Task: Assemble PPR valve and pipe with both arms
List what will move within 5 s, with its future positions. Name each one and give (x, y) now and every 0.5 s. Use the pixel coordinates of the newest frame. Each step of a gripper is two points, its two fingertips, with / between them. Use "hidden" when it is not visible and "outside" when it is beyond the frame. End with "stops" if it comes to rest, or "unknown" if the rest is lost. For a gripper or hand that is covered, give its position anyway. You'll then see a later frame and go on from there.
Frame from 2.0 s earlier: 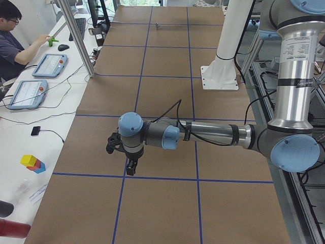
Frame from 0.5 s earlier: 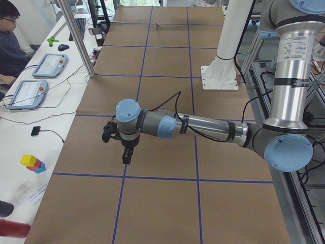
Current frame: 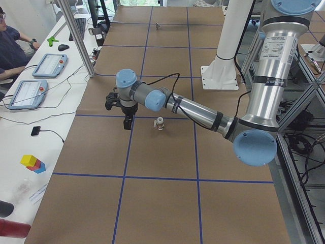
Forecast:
white PPR valve: (159, 124) (159, 124) (159, 124) (159, 124) (159, 124) (159, 124) (159, 124) (159, 124) (160, 105) (160, 82) (158, 67)
robot's left gripper: (131, 127)/(134, 113) (143, 119)/(146, 107) (149, 121)/(151, 110) (153, 126)/(155, 114) (156, 127)/(158, 115) (158, 127)/(160, 116) (159, 128)/(161, 117) (160, 127)/(161, 120) (163, 119)/(164, 114) (161, 85)/(162, 81) (159, 63)/(158, 59)

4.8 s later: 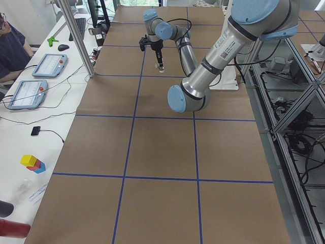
white PPR valve: (160, 67) (155, 67) (149, 68) (148, 69) stops
robot's left gripper: (162, 68)/(161, 64) (151, 63)/(150, 59) (149, 68)/(149, 64) (149, 71)/(149, 67) (149, 71)/(149, 68) (149, 72)/(149, 68) (149, 72)/(149, 65) (142, 69)/(143, 61) (131, 80)/(135, 72) (132, 86)/(137, 77) (132, 86)/(137, 78)
robot's right gripper: (160, 8)/(161, 4) (160, 7)/(161, 4) (160, 7)/(160, 4) (160, 8)/(160, 4) (160, 8)/(160, 4) (160, 8)/(160, 4) (160, 8)/(160, 4) (159, 8)/(159, 4) (155, 13)/(154, 9) (155, 21)/(153, 17) (156, 26)/(154, 22)

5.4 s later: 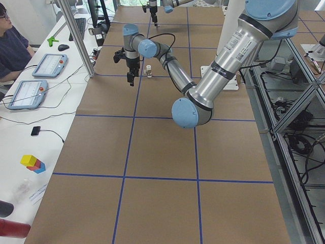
small metal pipe fitting: (157, 25) (157, 25) (157, 25) (157, 25) (157, 25) (157, 25) (154, 23) (145, 18) (141, 23) (144, 36) (147, 48)
robot's left gripper: (132, 86)/(137, 78) (132, 86)/(137, 78) (132, 86)/(137, 78) (133, 87)/(137, 78) (133, 87)/(137, 79) (133, 87)/(137, 79) (133, 87)/(137, 79) (133, 88)/(137, 80) (128, 98)/(135, 89) (123, 119)/(132, 109) (123, 123)/(131, 114)
robot's right gripper: (157, 27)/(155, 24) (158, 28)/(156, 24) (159, 28)/(157, 25) (159, 28)/(157, 26) (158, 29)/(157, 26) (159, 28)/(158, 27) (156, 25)/(155, 24) (145, 18)/(145, 16) (141, 23)/(142, 22) (144, 40)/(146, 39) (146, 53)/(147, 51)

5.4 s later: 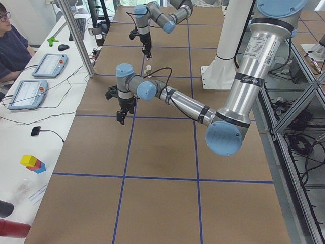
small metal pipe fitting: (149, 57) (149, 60) (148, 62) (148, 63) stops
robot's right gripper: (149, 58)/(150, 56) (148, 62)/(149, 60) (148, 64)/(149, 62) (148, 64)/(149, 62) stops

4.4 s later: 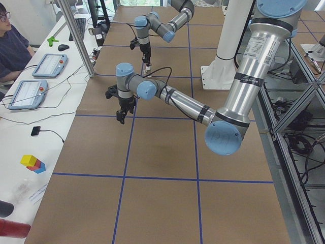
robot's right gripper: (149, 66)/(150, 64) (149, 66)/(150, 64) (148, 67)/(150, 62) (147, 67)/(151, 60) (147, 67)/(150, 60) (147, 67)/(150, 61) (149, 65)/(150, 63) (149, 65)/(150, 63) (147, 65)/(150, 61) (144, 56)/(149, 51) (147, 34)/(149, 28)

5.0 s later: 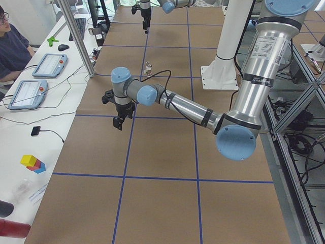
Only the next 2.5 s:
robot's left gripper: (121, 128)/(131, 117) (121, 150)/(131, 136) (126, 172)/(135, 156) (132, 180)/(140, 162) stops
robot's right gripper: (147, 36)/(150, 30) (150, 18)/(150, 13) (156, 9)/(156, 4) (158, 7)/(158, 3) stops

